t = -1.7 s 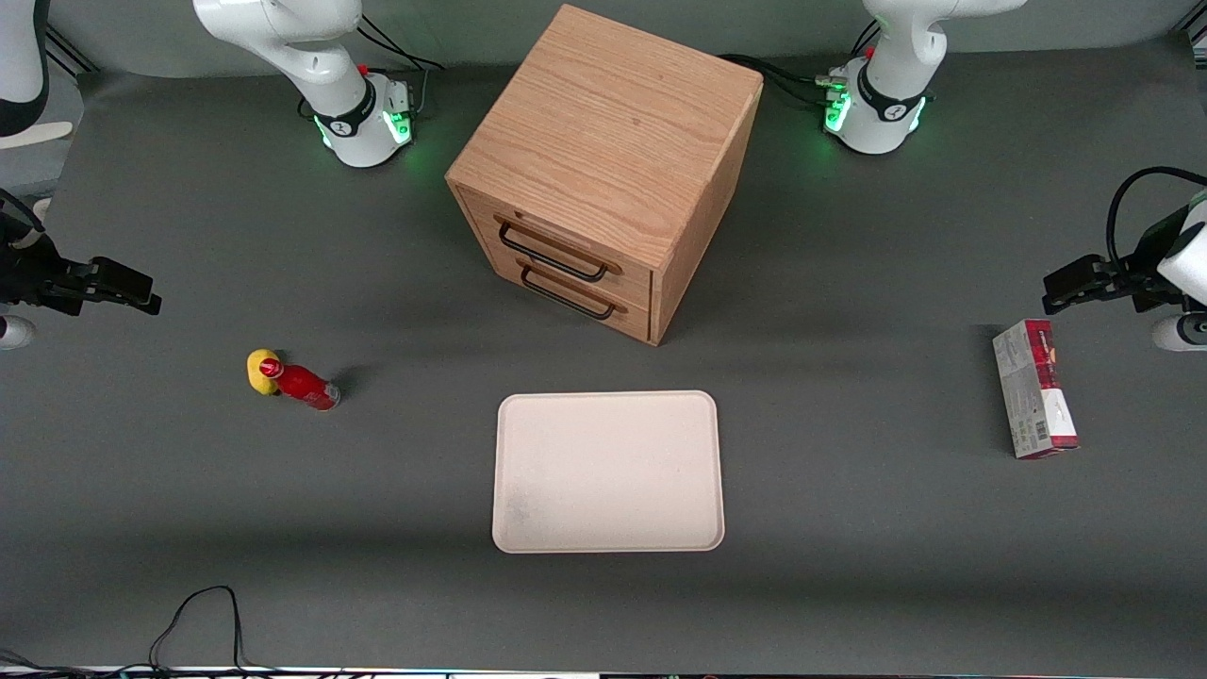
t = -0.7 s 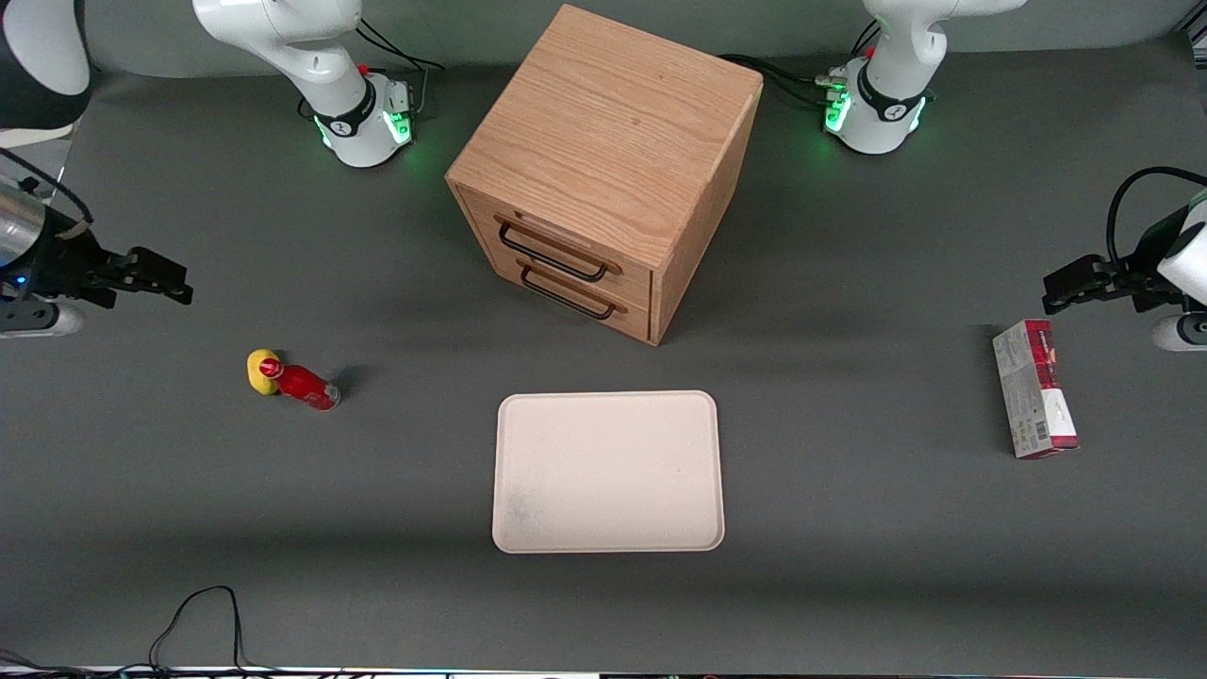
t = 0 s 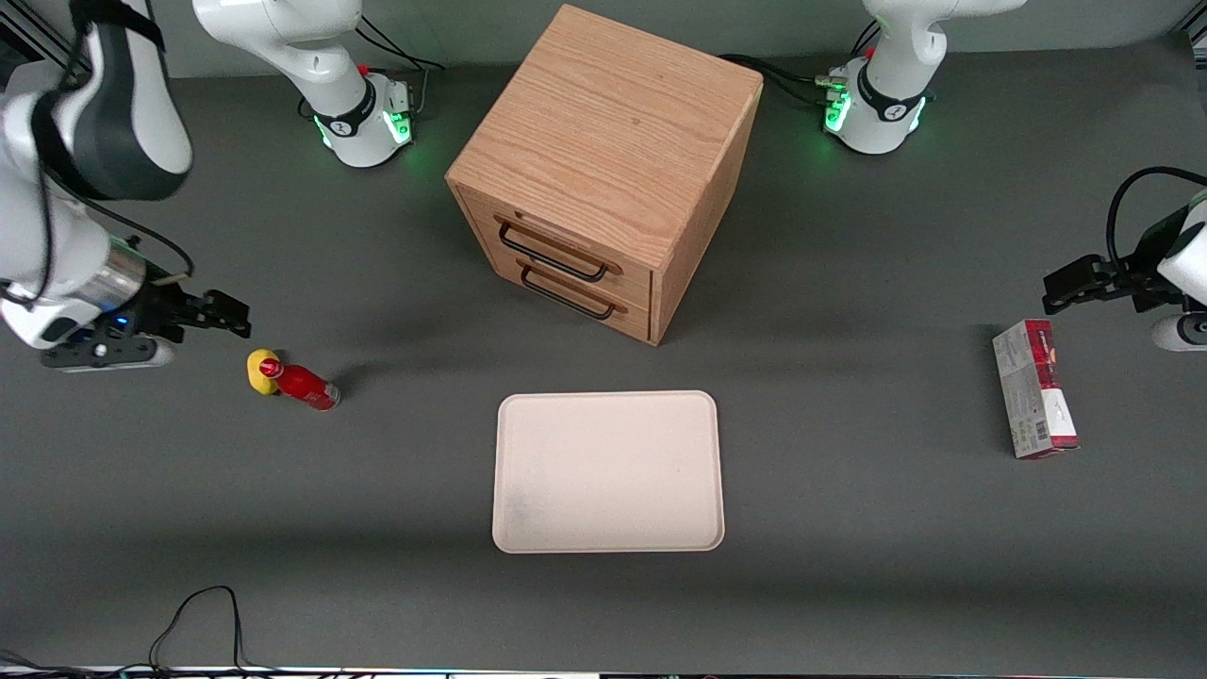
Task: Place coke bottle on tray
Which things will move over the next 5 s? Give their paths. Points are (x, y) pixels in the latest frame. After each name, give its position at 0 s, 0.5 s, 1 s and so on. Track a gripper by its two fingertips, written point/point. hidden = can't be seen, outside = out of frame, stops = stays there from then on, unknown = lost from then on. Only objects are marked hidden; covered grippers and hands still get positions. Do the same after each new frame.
red coke bottle: (304, 385) (304, 385) (304, 385) (304, 385) (304, 385) (304, 385) (303, 385) (272, 376) (181, 345) (218, 367) (352, 442)
gripper: (183, 336)/(245, 332) (228, 357)/(284, 353) (246, 372)/(300, 368) (253, 368)/(306, 364) (253, 369)/(306, 365) (260, 374)/(300, 371) (272, 374)/(290, 373) (249, 373)/(268, 372) (128, 328)/(153, 326) (156, 359)/(182, 354) (323, 435)/(347, 426)

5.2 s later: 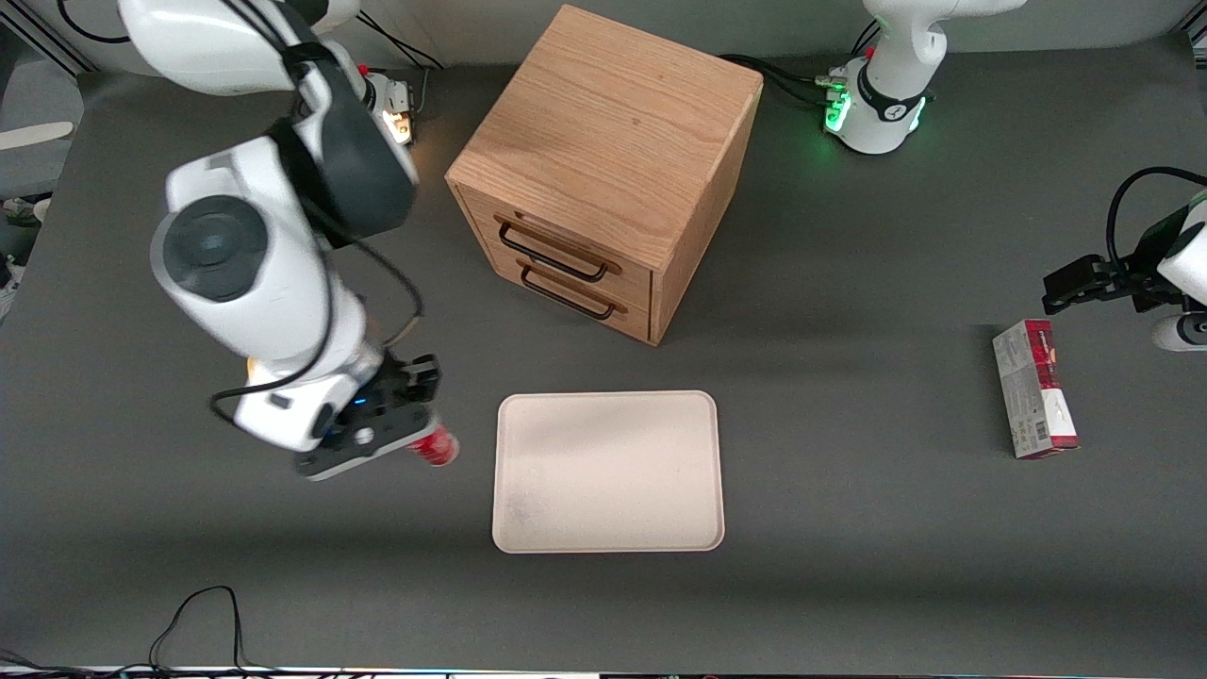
red coke bottle: (424, 438) (474, 429) (500, 458) (522, 482) stops
gripper: (388, 424)/(411, 414) (446, 412)/(469, 401) (481, 452)/(501, 442) (508, 477)/(526, 467) (498, 481)/(530, 464) (475, 478)/(533, 452) (377, 415)/(449, 391) (237, 371)/(314, 360) (129, 333)/(206, 325) (92, 315)/(168, 312) (83, 308)/(159, 307)

